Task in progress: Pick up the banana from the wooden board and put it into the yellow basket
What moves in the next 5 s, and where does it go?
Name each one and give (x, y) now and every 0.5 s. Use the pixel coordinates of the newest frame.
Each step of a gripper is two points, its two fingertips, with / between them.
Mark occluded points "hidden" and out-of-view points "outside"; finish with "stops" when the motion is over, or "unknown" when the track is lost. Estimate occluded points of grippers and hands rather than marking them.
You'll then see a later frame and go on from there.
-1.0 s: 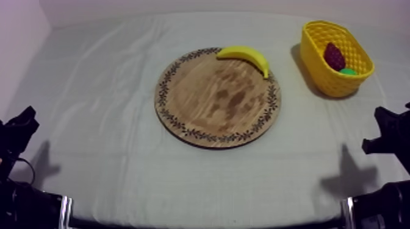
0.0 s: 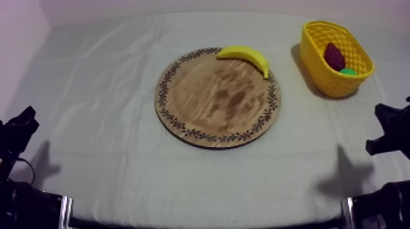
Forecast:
yellow banana: (247, 56) (247, 56) (247, 56) (247, 56) (247, 56) (247, 56) (247, 56) (247, 56) (247, 56) (245, 55) (262, 42)
robot's right gripper: (383, 117)/(384, 117) (387, 75)/(387, 75) (363, 29)/(363, 29) (310, 10)/(310, 10) (277, 16)/(277, 16) (266, 33)/(289, 7) (254, 44)/(278, 19) (249, 68)/(270, 43) (244, 70)/(264, 47) (247, 62)/(256, 52) (261, 51)/(271, 41)

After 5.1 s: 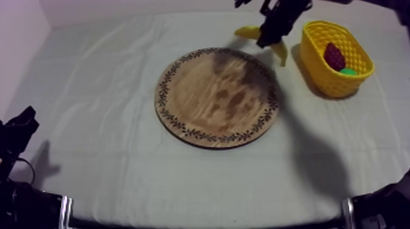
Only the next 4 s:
yellow banana: (267, 39) (320, 33) (340, 38) (339, 40) (335, 47) (330, 55) (325, 62) stops
robot's right gripper: (269, 47)/(279, 37) (323, 41)/(334, 32) (340, 46)/(351, 38) (339, 47)/(350, 39) (339, 49)/(352, 41) (361, 65)/(362, 65) (370, 117)/(370, 117) (375, 133)/(375, 133) (377, 118)/(377, 118)

